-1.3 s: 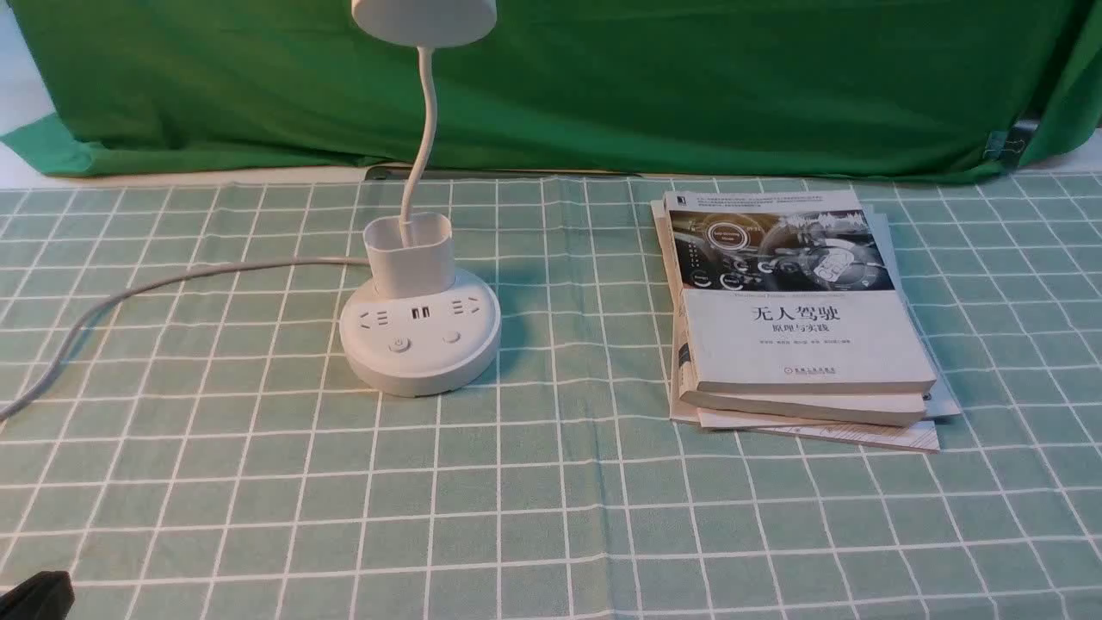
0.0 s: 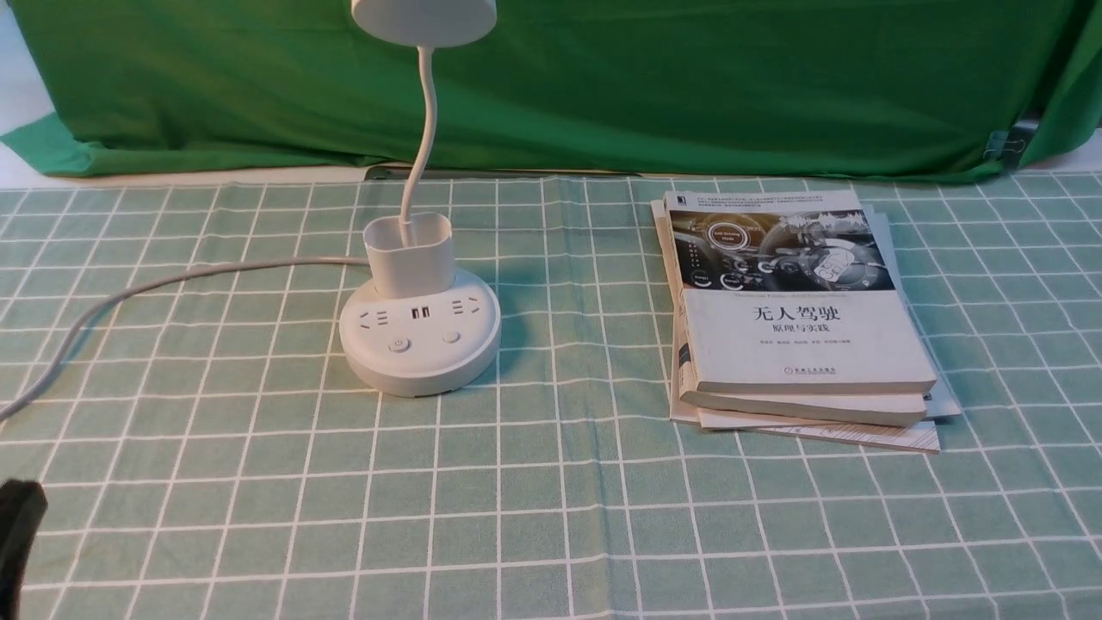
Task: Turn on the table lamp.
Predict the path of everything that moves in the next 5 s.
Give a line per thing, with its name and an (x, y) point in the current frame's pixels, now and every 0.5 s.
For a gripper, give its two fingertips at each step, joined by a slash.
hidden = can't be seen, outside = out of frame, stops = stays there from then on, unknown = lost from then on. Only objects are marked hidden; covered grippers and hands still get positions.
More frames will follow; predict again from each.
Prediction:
robot's left gripper: (13, 506)/(18, 507) outside outside (244, 299)/(248, 299) (460, 318)/(462, 318) (462, 319)/(464, 319) (462, 324)/(464, 325) (461, 312)/(464, 313) (456, 338)/(458, 339) (447, 330)/(450, 331) (403, 338)/(406, 338)

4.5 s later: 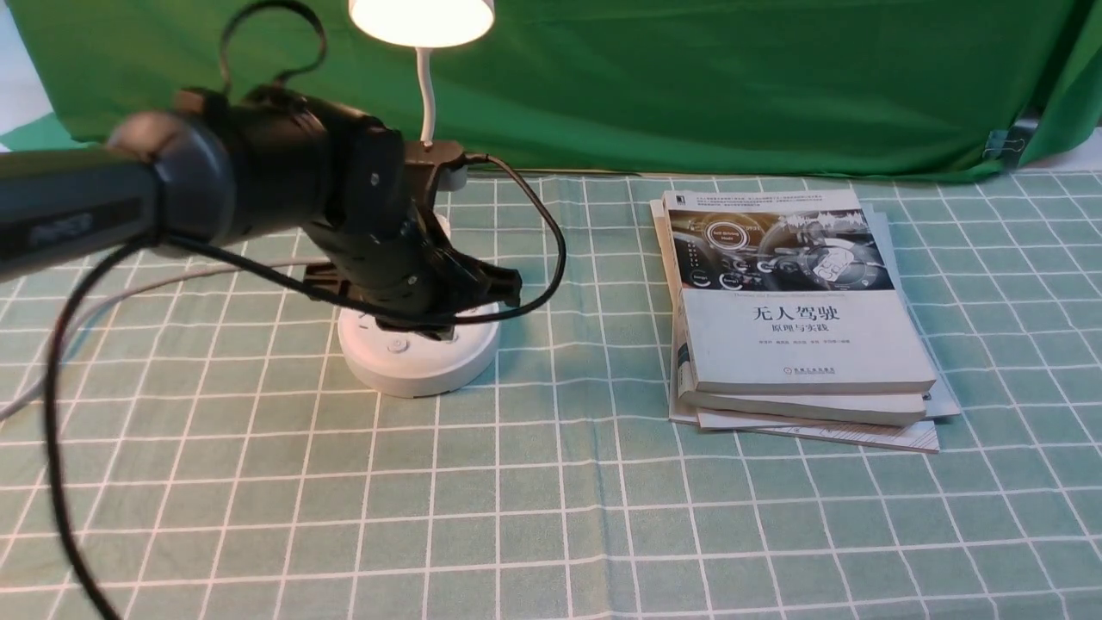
robot's left gripper: (447, 330)/(450, 331) (403, 338)/(406, 338) (261, 491)/(264, 494) (188, 420)/(192, 422) (259, 511)/(262, 514) (103, 514)/(107, 516) (64, 521)/(68, 522) (31, 552)/(36, 552) (52, 565)/(56, 566) (54, 569)/(58, 569) (56, 573)/(60, 573)

